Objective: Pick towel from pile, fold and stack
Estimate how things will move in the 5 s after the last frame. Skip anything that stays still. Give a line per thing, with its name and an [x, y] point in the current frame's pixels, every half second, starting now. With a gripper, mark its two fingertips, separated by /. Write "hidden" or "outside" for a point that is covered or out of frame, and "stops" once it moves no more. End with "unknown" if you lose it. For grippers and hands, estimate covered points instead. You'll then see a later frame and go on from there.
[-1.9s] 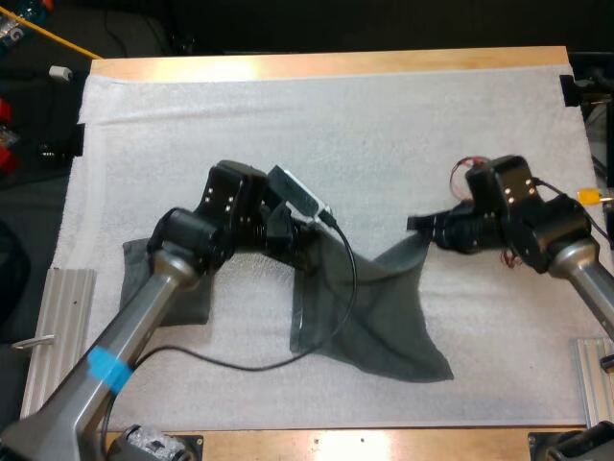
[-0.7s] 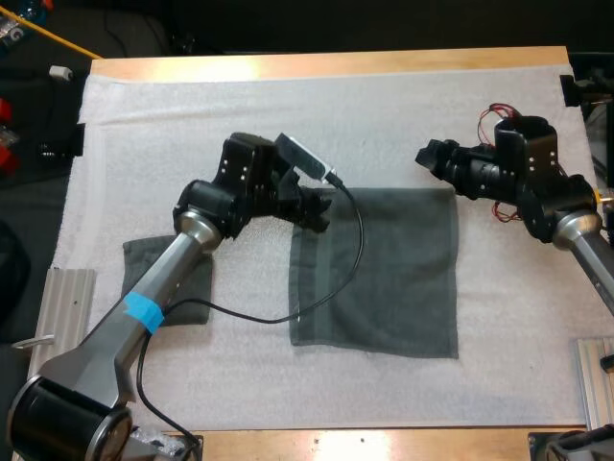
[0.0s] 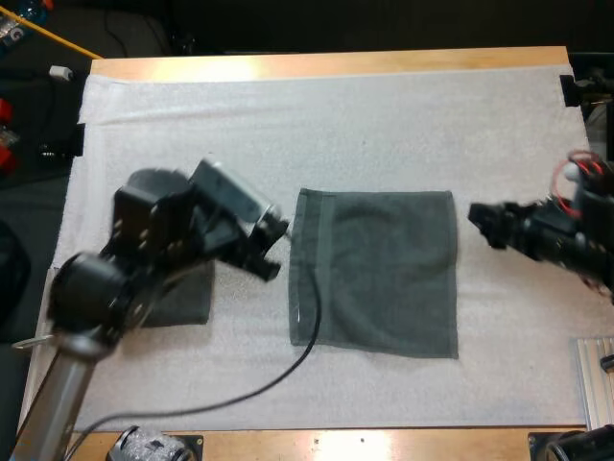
robot's left gripper: [253, 201]/[289, 221] [217, 293]/[253, 313] [228, 329]/[261, 345] [242, 322]/[273, 335] [245, 319]/[276, 332] [249, 319]/[279, 331] [250, 319]/[280, 331] [255, 318]/[285, 330] [288, 326]/[319, 333] [297, 335]/[328, 338] [308, 340]/[336, 342]
robot's right gripper: [475, 214]/[517, 203] [513, 301]/[557, 288] [511, 334]/[554, 322] [473, 341]/[509, 337] [453, 341]/[486, 341] [432, 339]/[464, 342] [439, 342]/[459, 345] [454, 341]/[455, 341] stops

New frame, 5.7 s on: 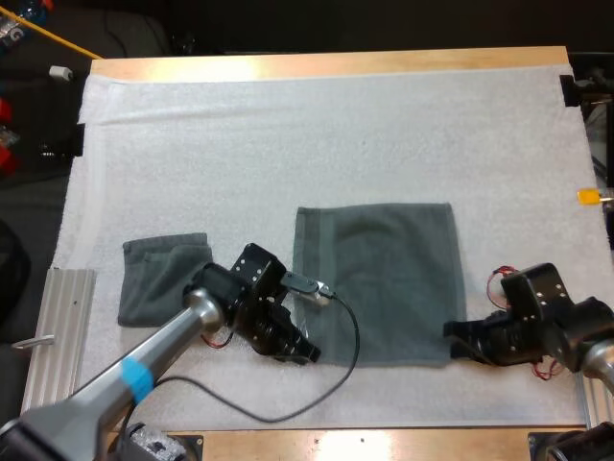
dark grey towel: [379, 286] [379, 278] [380, 270] [380, 262] stops
robot's left gripper: [311, 353]/[313, 353] [325, 328]/[326, 328] [325, 279]/[326, 279] [316, 255]/[316, 254] [309, 255]/[323, 248] [308, 234]/[323, 229] [272, 261]/[293, 263] [245, 294]/[269, 299] [235, 295]/[261, 298] [233, 306]/[260, 308] [233, 309]/[259, 311]
robot's right gripper: [458, 348]/[459, 348] [452, 322]/[452, 322] [440, 257]/[440, 258] [442, 241]/[442, 242] [432, 215]/[445, 231] [434, 203]/[460, 210] [462, 232]/[501, 227] [480, 249]/[521, 239] [479, 249]/[515, 245] [455, 247]/[486, 246] [439, 245]/[467, 247]

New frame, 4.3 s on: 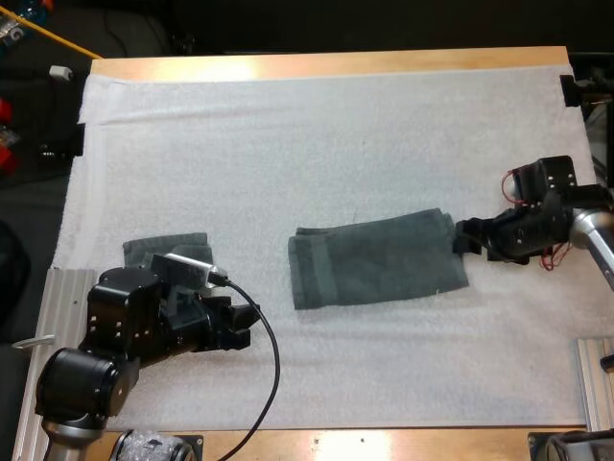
dark grey towel: [378, 262] [378, 262] [378, 262] [415, 264] [437, 267] [413, 271] stops
robot's left gripper: [234, 303]/[260, 305] [233, 309]/[259, 311] [233, 309]/[260, 311] [239, 312]/[264, 314] [239, 312]/[264, 315] [240, 313]/[265, 315] [240, 312]/[265, 315] [240, 312]/[265, 315] [240, 312]/[265, 315] [240, 312]/[265, 315] [238, 311]/[272, 319]
robot's right gripper: [461, 248]/[494, 246] [446, 245]/[475, 247] [430, 248]/[457, 250] [495, 259]/[496, 259] [488, 255]/[488, 255] [407, 271]/[408, 271] [376, 269]/[399, 271] [333, 288]/[368, 283] [327, 282]/[362, 272] [361, 265]/[401, 248] [426, 291]/[472, 270]

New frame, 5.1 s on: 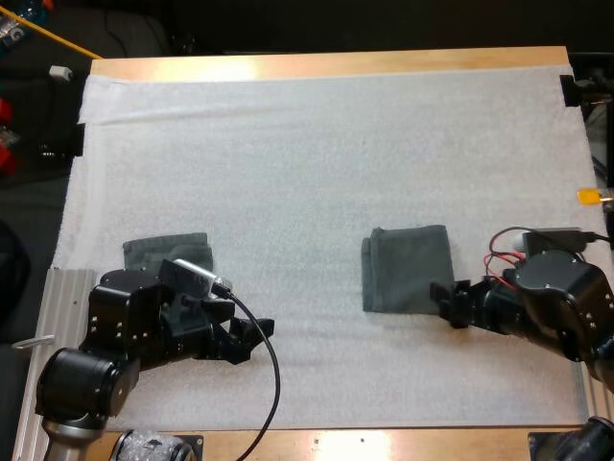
dark grey towel: [409, 271] [409, 271] [409, 271] [409, 271] [410, 271] [414, 271] [361, 271] [242, 262] [194, 261] [174, 265] [168, 268]
robot's left gripper: [238, 310]/[273, 318] [295, 285]/[328, 287] [352, 291]/[386, 287] [361, 288]/[395, 281] [377, 291]/[410, 283] [393, 288]/[413, 282] [375, 285]/[378, 285] [241, 266]/[244, 266] [188, 259]/[191, 258] [174, 267]/[177, 267] [158, 268]/[161, 268]
robot's right gripper: [435, 289]/[484, 270] [444, 292]/[493, 271] [459, 317]/[508, 294] [463, 324]/[513, 300] [464, 326]/[514, 302] [465, 326]/[514, 302] [465, 326]/[514, 302] [465, 326]/[514, 302] [465, 326]/[514, 302] [455, 331]/[502, 306] [404, 309]/[441, 285]

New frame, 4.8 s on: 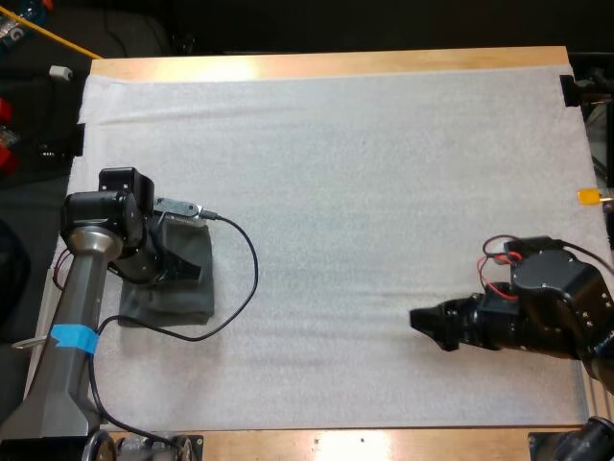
dark grey towel: [170, 267] [166, 270] [163, 272] [160, 274] stops
robot's left gripper: [160, 269]/[163, 269] [152, 268]/[155, 268] [115, 265]/[157, 268] [129, 266]/[163, 266] [145, 282]/[174, 274] [151, 295]/[180, 287] [144, 249]/[172, 241] [169, 252]/[197, 247] [158, 235]/[187, 228] [139, 230]/[171, 222] [124, 242]/[159, 234]
robot's right gripper: [413, 316]/[453, 292] [404, 308]/[441, 285] [404, 308]/[441, 285] [404, 309]/[441, 286] [404, 309]/[441, 286] [404, 309]/[441, 286] [404, 309]/[441, 286] [404, 309]/[441, 286] [404, 309]/[441, 286] [402, 282]/[442, 256] [461, 221]/[509, 206]

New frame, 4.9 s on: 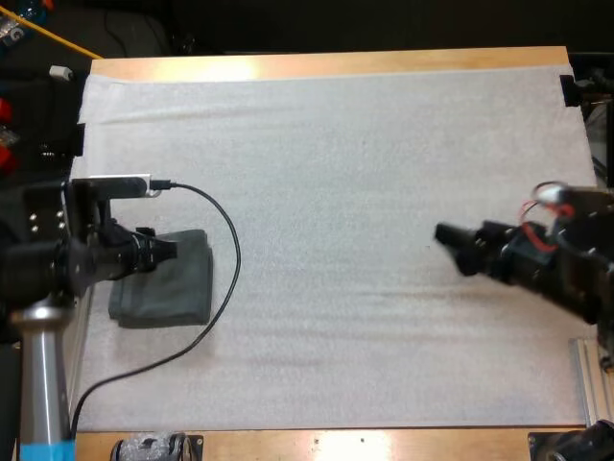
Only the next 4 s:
robot's left gripper: [124, 240]/[159, 232] [131, 246]/[168, 242] [117, 256]/[156, 254] [96, 305]/[139, 304] [107, 389]/[149, 390] [117, 404]/[157, 406] [123, 364]/[162, 366] [134, 337]/[172, 339] [135, 337]/[172, 339]
robot's right gripper: [443, 230]/[490, 213] [529, 218]/[582, 214] [565, 251]/outside [586, 302]/outside [592, 353]/outside [586, 382]/outside [584, 338]/outside [565, 326]/outside [559, 326]/outside

